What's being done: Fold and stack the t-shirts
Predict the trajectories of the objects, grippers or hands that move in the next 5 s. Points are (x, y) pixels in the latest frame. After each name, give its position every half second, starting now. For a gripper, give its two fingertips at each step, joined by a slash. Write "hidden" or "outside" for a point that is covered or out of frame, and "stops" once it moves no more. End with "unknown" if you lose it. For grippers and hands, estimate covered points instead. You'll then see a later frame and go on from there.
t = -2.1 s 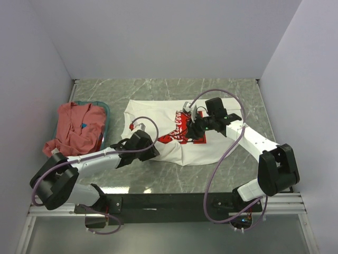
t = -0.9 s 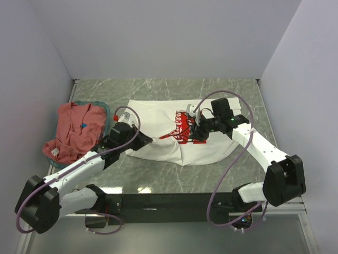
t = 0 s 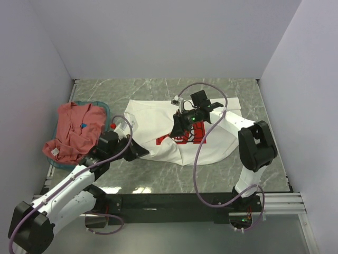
robot's left gripper: (148, 151)/(148, 151) (147, 155)/(147, 155) (146, 154)/(146, 154) (146, 146)/(146, 146) (145, 147)/(145, 147) (136, 169)/(137, 167) (125, 146)/(134, 146) (123, 146)/(130, 159) (123, 160)/(124, 173) (121, 157)/(122, 170) (127, 159)/(127, 172)
robot's right gripper: (170, 136)/(173, 132) (165, 143)/(169, 140) (169, 140)/(169, 140) (174, 175)/(173, 170) (188, 160)/(187, 151) (183, 168)/(180, 159) (177, 175)/(172, 165) (181, 171)/(177, 161) (169, 189)/(164, 182) (165, 190)/(162, 186) (169, 178)/(169, 178)

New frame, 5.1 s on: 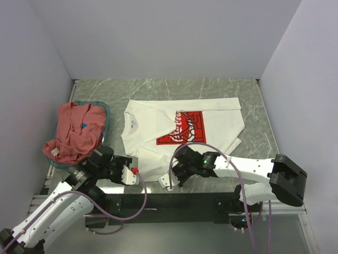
robot's left gripper: (131, 161)/(129, 174) (140, 170)/(135, 182) (146, 172)/(142, 181) (148, 177)/(144, 183) (147, 176)/(145, 180) (146, 178)/(146, 178) (149, 165)/(149, 165) (142, 152)/(142, 152) (141, 148)/(141, 148) stops
robot's right gripper: (171, 176)/(171, 176) (175, 168)/(175, 168) (174, 165)/(174, 165) (174, 166)/(174, 166) (174, 166)/(174, 166) (175, 166)/(175, 166) (194, 159)/(192, 148) (228, 155)/(231, 145) (240, 157)/(242, 147) (236, 148)/(237, 138) (236, 148)/(236, 143)

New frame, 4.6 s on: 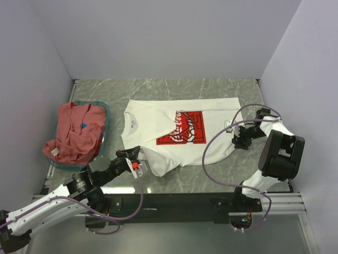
robot's right gripper: (235, 147)/(235, 139) (236, 146)/(236, 144) (240, 148)/(240, 148) (244, 160)/(245, 155) (245, 155)/(245, 145) (246, 156)/(245, 148) (244, 148)/(244, 148) (246, 155)/(244, 146) (245, 147)/(245, 147) (231, 140)/(231, 140) (240, 139)/(240, 139)

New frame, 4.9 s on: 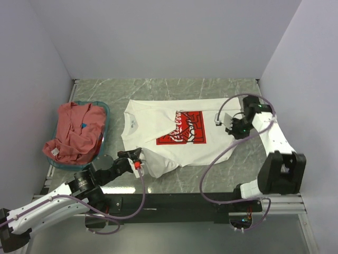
white t-shirt with red print: (183, 132) (184, 131) (185, 129) (186, 127) (186, 125) stops
robot's left gripper: (141, 149)/(141, 149) (138, 143)/(138, 143) (135, 137)/(135, 137) (130, 123)/(130, 123) (135, 114)/(135, 114) (136, 111)/(136, 111) (137, 108)/(137, 108) (139, 106)/(139, 106) (143, 103)/(143, 103) (146, 104)/(146, 104) (150, 100)/(150, 100)
robot's right gripper: (236, 139)/(236, 139) (249, 148)/(249, 148) (248, 141)/(248, 141) (249, 134)/(249, 134) (249, 132)/(249, 132) (247, 131)/(247, 131) (246, 128)/(246, 128) (245, 129)/(245, 129) (243, 121)/(247, 119) (234, 130)/(238, 128) (231, 133)/(235, 130)

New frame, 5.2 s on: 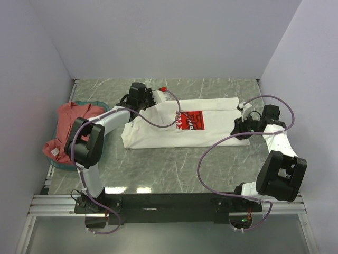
robot's left gripper: (151, 98)/(151, 98) (147, 93)/(152, 101) (103, 77)/(122, 76) (91, 123)/(110, 120) (89, 122)/(108, 118) (89, 122)/(108, 119) (90, 122)/(108, 119) (115, 127)/(126, 124) (126, 130)/(135, 128) (129, 138)/(133, 137) (129, 142)/(129, 142)
robot's right gripper: (231, 134)/(234, 131) (230, 134)/(233, 131) (189, 143)/(190, 129) (148, 132)/(151, 121) (151, 129)/(153, 123) (160, 115)/(160, 115) (181, 110)/(191, 100) (187, 118)/(197, 108) (208, 130)/(218, 122) (215, 132)/(226, 125) (229, 132)/(241, 127)

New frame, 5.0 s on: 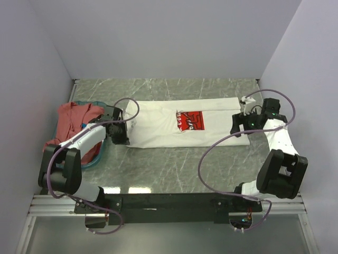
white t-shirt with red print: (186, 123) (184, 124) (183, 124) (183, 124) (183, 124) (183, 124) (183, 125) (185, 129) (188, 136) stops
robot's left gripper: (129, 143)/(129, 143) (127, 146)/(127, 146) (118, 140)/(128, 137) (100, 120)/(117, 117) (117, 151)/(126, 141) (126, 155)/(133, 145) (124, 154)/(131, 144) (122, 151)/(129, 141) (121, 136)/(133, 127) (122, 136)/(134, 132) (124, 142)/(136, 137)
robot's right gripper: (231, 133)/(243, 128) (240, 137)/(252, 135) (239, 137)/(251, 134) (206, 111)/(213, 98) (193, 154)/(193, 138) (221, 151)/(224, 137) (225, 143)/(225, 142) (228, 159)/(228, 159) (213, 143)/(216, 129) (183, 106)/(191, 102) (180, 106)/(189, 103)

